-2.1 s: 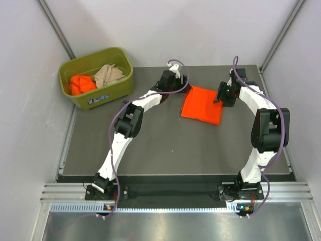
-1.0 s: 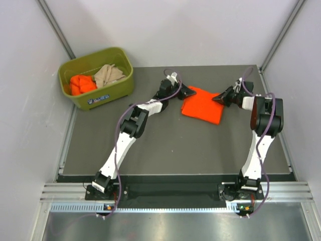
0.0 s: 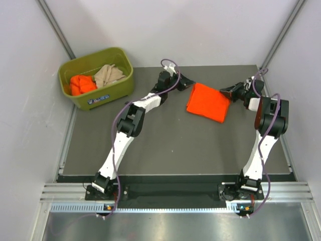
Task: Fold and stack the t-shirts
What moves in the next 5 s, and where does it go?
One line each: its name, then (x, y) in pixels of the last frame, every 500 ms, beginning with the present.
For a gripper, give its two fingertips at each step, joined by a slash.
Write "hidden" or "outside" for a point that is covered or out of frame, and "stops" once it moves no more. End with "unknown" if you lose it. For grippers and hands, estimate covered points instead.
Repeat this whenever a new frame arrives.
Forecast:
robot's left gripper: (195, 83)/(195, 83) (204, 90)/(204, 90) (200, 90)/(200, 90) (200, 86)/(200, 86) (200, 106)/(200, 106) (199, 104)/(199, 104) (203, 114)/(203, 114) (209, 91)/(209, 91) (204, 89)/(204, 89) (198, 85)/(198, 85) (197, 86)/(197, 86)
robot's right gripper: (220, 90)/(220, 91) (221, 91)/(221, 92) (224, 91)/(225, 92) (222, 89)/(223, 90) (210, 112)/(210, 113) (206, 107)/(206, 107) (205, 118)/(205, 118) (209, 102)/(209, 102) (215, 98)/(215, 99) (219, 92)/(219, 92) (223, 92)/(223, 93)

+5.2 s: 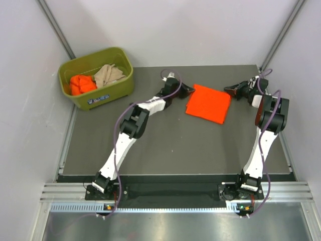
folded orange t-shirt: (208, 104) (208, 104) (208, 104) (211, 102) (222, 96) (239, 88) (241, 84) (243, 80) stops
robot's left gripper: (194, 89)/(194, 89) (179, 89)/(183, 89) (161, 117)/(167, 118) (152, 115)/(158, 114) (147, 120)/(154, 118) (147, 128)/(153, 125) (149, 126)/(155, 122) (150, 123)/(156, 120) (150, 124)/(156, 120) (148, 124)/(155, 121) (144, 127)/(151, 124)
robot's right gripper: (224, 88)/(224, 90) (229, 84)/(237, 93) (225, 99)/(232, 106) (221, 99)/(224, 101) (239, 88)/(239, 88) (253, 83)/(253, 83) (256, 72)/(256, 72) (255, 70)/(255, 70) (255, 72)/(255, 72) (254, 71)/(262, 75) (258, 53)/(276, 56)

